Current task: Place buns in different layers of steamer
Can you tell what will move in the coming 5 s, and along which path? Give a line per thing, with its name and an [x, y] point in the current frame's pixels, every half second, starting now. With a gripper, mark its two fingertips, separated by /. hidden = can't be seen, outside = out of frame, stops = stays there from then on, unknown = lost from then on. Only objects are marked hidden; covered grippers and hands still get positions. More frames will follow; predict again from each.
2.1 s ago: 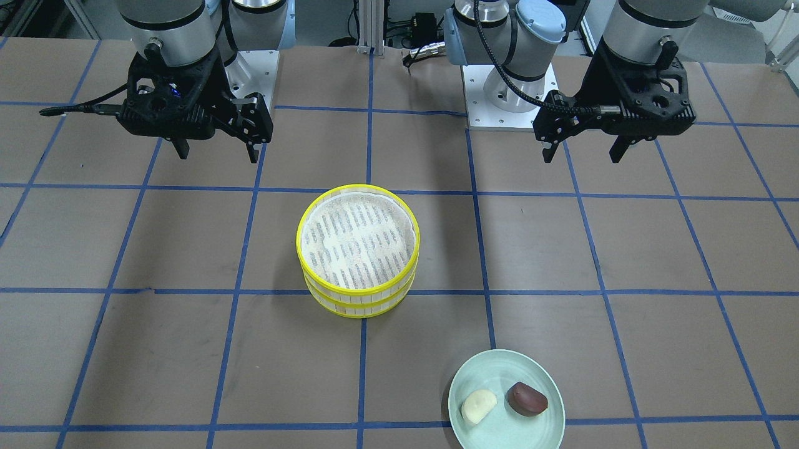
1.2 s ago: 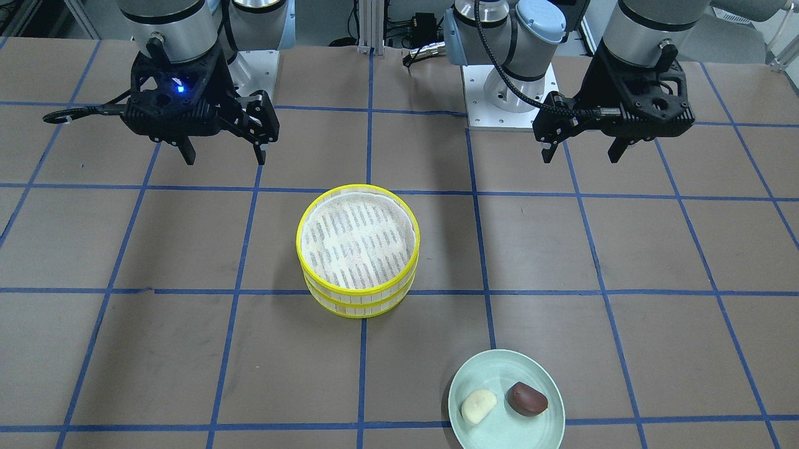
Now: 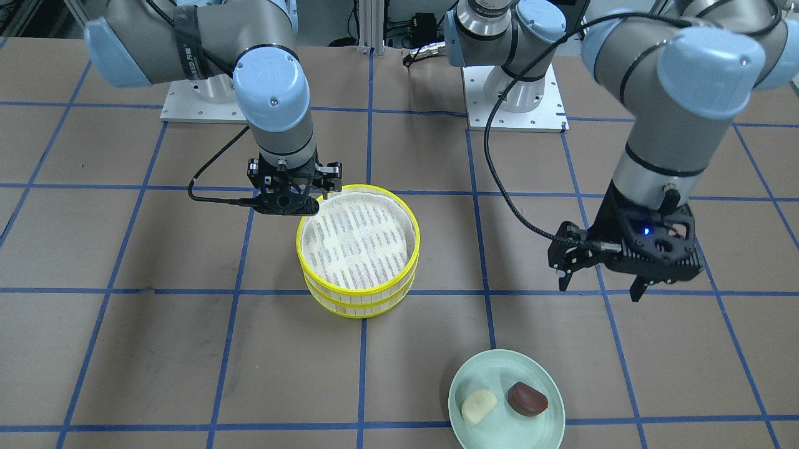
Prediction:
yellow-rimmed steamer layer: [358, 244] [358, 244] [343, 237] [318, 226] [293, 215] [240, 202] [199, 192] [196, 188] [198, 186] [202, 185] [222, 190]
yellow-rimmed steamer layer: [360, 262] [360, 262] [361, 258] [364, 252] [366, 246] stops
white bun: [478, 405] [478, 405] [478, 405] [478, 405] [478, 405] [480, 405] [477, 398] [465, 379] [424, 299] [396, 238] [391, 213]
robot's left gripper: [628, 298]/[563, 289] [577, 390]/[519, 366] [534, 428]/[485, 400] [506, 430]/[473, 410] [500, 426]/[469, 406] [487, 415]/[475, 407] [489, 409]/[485, 407] [445, 347]/[442, 346] [405, 279]/[403, 279] [387, 249]/[384, 250] [403, 236]/[371, 247]
robot's right gripper: [324, 195]/[281, 194] [328, 215]/[289, 213] [311, 216]/[306, 216] [309, 219]/[304, 219] [267, 216]/[262, 216] [160, 198]/[155, 198] [125, 188]/[119, 189] [126, 182]/[120, 183] [128, 182]/[122, 182] [132, 181]/[126, 181] [144, 180]/[139, 180]

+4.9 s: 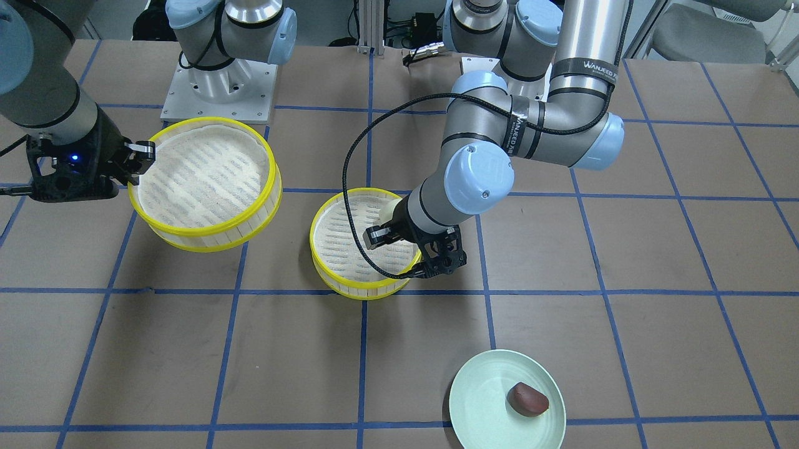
yellow-rimmed steamer layer: [205, 185] [264, 202] [324, 219] [356, 227] [360, 227] [365, 227] stops
brown bun: [527, 399] [527, 399] [527, 399] hidden hidden hidden hidden hidden hidden hidden [394, 243]
robot's left gripper: [396, 238]/[374, 245] [425, 252]/[383, 263] [488, 312]/[437, 313] [538, 370]/[484, 362] [548, 413]/[498, 395] [552, 424]/[506, 403] [535, 414]/[514, 403] [527, 400]/[514, 396] [500, 357]/[490, 356] [430, 290]/[420, 291] [377, 219]/[368, 222]
robot's right gripper: [137, 180]/[131, 181] [189, 184]/[184, 184] [269, 203]/[264, 202] [306, 215]/[301, 214] [311, 217]/[306, 216] [306, 217]/[301, 216] [312, 217]/[307, 217] [315, 219]/[302, 218] [315, 232]/[256, 227] [266, 184]/[198, 180] [249, 170]/[184, 166]

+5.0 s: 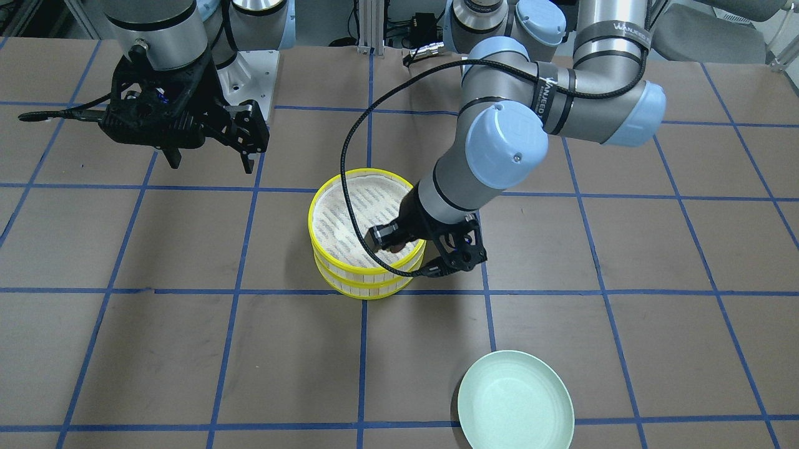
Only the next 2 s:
brown bun: [395, 243] [367, 215] [348, 197] stops
robot's left gripper: [378, 220]/[368, 223] [383, 198]/[354, 208] [432, 214]/[389, 231] [566, 214]/[510, 219] [616, 181]/[554, 185]

